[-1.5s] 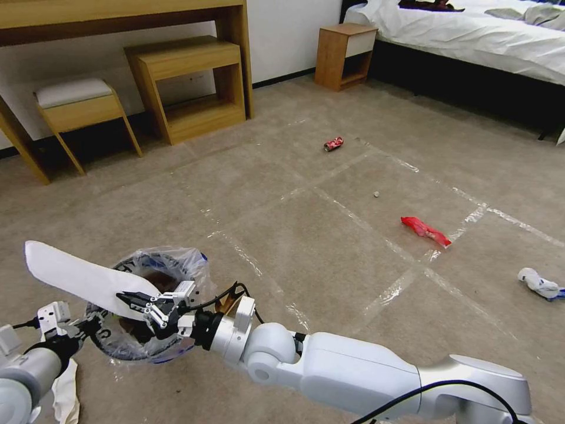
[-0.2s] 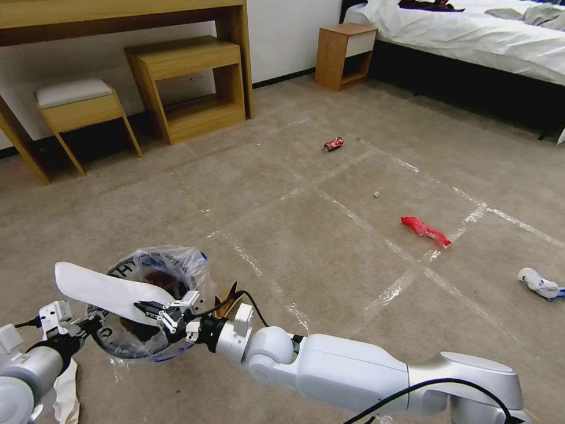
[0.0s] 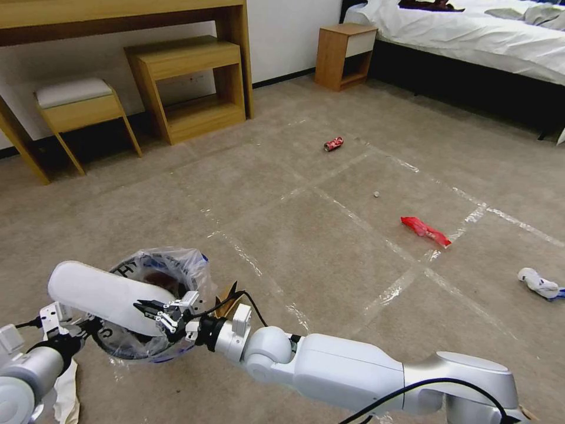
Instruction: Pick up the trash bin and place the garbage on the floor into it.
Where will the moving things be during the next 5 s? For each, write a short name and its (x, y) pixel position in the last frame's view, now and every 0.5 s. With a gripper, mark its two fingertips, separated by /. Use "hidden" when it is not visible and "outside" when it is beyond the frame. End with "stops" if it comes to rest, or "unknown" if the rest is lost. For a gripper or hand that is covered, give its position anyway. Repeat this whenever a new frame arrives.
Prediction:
trash bin with plastic liner: (148, 306) (146, 307) (144, 308) (142, 308) (141, 308) (138, 304) (132, 306) (128, 311) (126, 313) (120, 315) (117, 315)
white slipper: (111, 299) (125, 308) (138, 318) (145, 323) (143, 323) (140, 320) (133, 323) (129, 328) (127, 329) (121, 331) (118, 331)
robot's left gripper: (109, 307)/(110, 307) (109, 308)/(109, 308) (107, 310)/(108, 309) (104, 312)/(105, 312) (100, 311)/(101, 311) (96, 307)/(96, 307) (86, 311)/(87, 310) (82, 317)/(83, 317) (81, 318)/(82, 317) (73, 322)/(74, 322) (72, 321)/(72, 321)
robot's right gripper: (140, 303)/(138, 305) (151, 294)/(137, 309) (167, 279)/(137, 310) (177, 266)/(145, 296) (215, 197)/(180, 215) (401, 92)/(364, 91) (537, 120)/(487, 110) (512, 173)/(466, 164) (478, 206)/(435, 198) (461, 214)/(421, 205) (458, 215)/(417, 208)

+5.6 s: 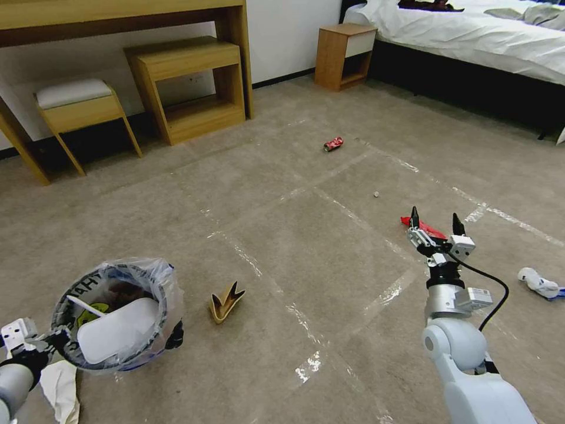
brown paper bag: (227, 302) (226, 305) (225, 308) (225, 310) (225, 311) stops
robot's right gripper: (456, 215)/(416, 208) (458, 218)/(417, 211) (456, 221)/(414, 215) (450, 221)/(408, 214) (446, 220)/(405, 214) (444, 219)/(404, 213) (443, 218)/(402, 212) (383, 228)/(354, 216) (278, 284)/(250, 272) (258, 314)/(227, 306) (250, 316)/(219, 309)

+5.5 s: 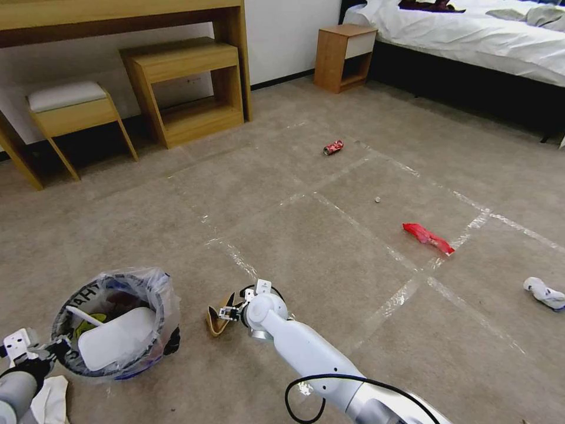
brown paper bag: (223, 314) (223, 314) (223, 314) (223, 314) (223, 314) (223, 314) (223, 314) (219, 310) (215, 307) (223, 297) (250, 274)
robot's right gripper: (252, 318)/(223, 312) (255, 319)/(229, 313) (250, 321)/(225, 316) (249, 318)/(224, 313) (251, 318)/(226, 313) (243, 322)/(217, 318) (241, 321)/(218, 319) (231, 325)/(223, 325) (222, 320)/(222, 320) (225, 307)/(225, 307) (250, 286)/(250, 285)

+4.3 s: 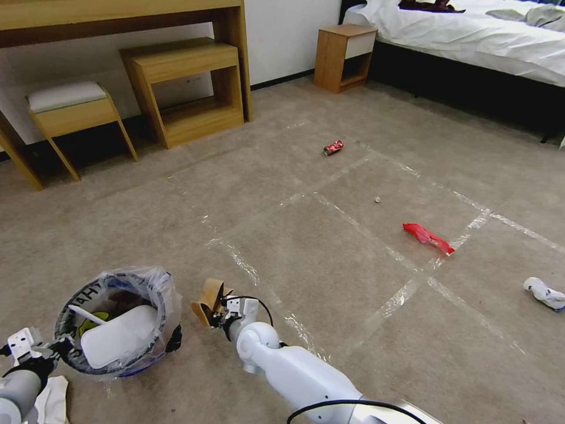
trash bin with plastic liner: (118, 322) (121, 320) (123, 317) (124, 316) (127, 315) (132, 312) (135, 309) (137, 309) (138, 307) (139, 304) (140, 303)
white slipper: (119, 337) (122, 334) (124, 331) (125, 331) (129, 330) (132, 326) (135, 323) (137, 322) stops
brown paper bag: (212, 303) (239, 288) (266, 253) (280, 233) (298, 204) (258, 205) (215, 211) (157, 239) (110, 270) (109, 285) (117, 288)
robot's left gripper: (74, 331)/(75, 331) (77, 327)/(78, 327) (79, 324)/(80, 323) (82, 323)/(82, 322) (85, 322)/(85, 321) (90, 319)/(91, 318) (94, 309)/(95, 309) (97, 307)/(97, 307) (97, 305)/(98, 304) stops
robot's right gripper: (214, 312)/(214, 312) (243, 297)/(243, 297) (264, 264)/(263, 264) (278, 243)/(278, 243) (293, 215)/(293, 215) (262, 200)/(262, 200) (216, 232)/(216, 232) (160, 254)/(160, 254) (125, 287)/(125, 287) (120, 304)/(120, 304) (136, 298)/(136, 298)

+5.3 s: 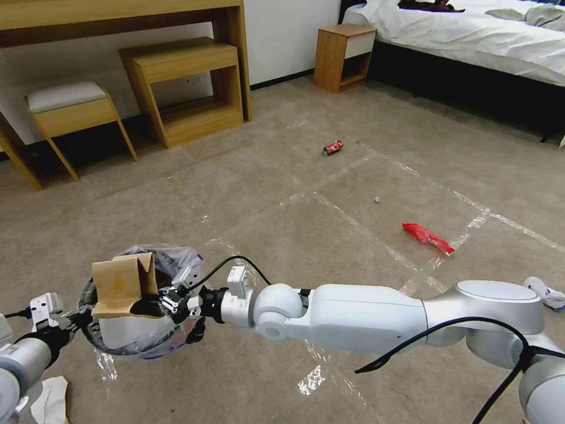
white slipper: (140, 319) (143, 319) (143, 325) (138, 331) (134, 331) stops
brown paper bag: (125, 286) (138, 287) (144, 292) (142, 299) (136, 300) (132, 299) (136, 295) (145, 299) (153, 305) (157, 307) (159, 308)
robot's right gripper: (142, 296)/(142, 296) (152, 296)/(152, 296) (159, 299)/(159, 299) (159, 307)/(159, 307) (153, 310)/(153, 310) (152, 304)/(152, 304) (158, 297)/(158, 298) (163, 292)/(158, 301) (171, 283)/(153, 313) (168, 277)/(145, 315) (166, 269)/(142, 306)

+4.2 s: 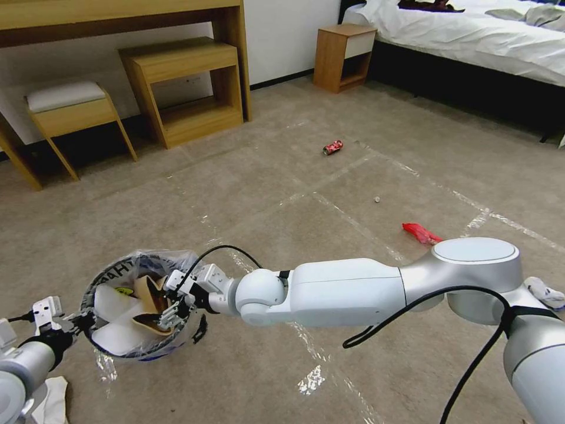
robot's left gripper: (102, 303)/(102, 303) (103, 305)/(104, 305) (104, 306)/(105, 306) (104, 307)/(104, 307) (101, 306)/(102, 306) (95, 305)/(95, 305) (89, 310)/(89, 309) (87, 307)/(87, 307) stops
robot's right gripper: (171, 279)/(149, 316) (169, 275)/(145, 312) (161, 267)/(136, 305) (151, 268)/(123, 306) (139, 217)/(102, 248) (216, 95)/(178, 101) (341, 62)/(308, 56) (486, 61)/(449, 50) outside/(513, 127) (523, 202)/(475, 191) (511, 217)/(464, 207)

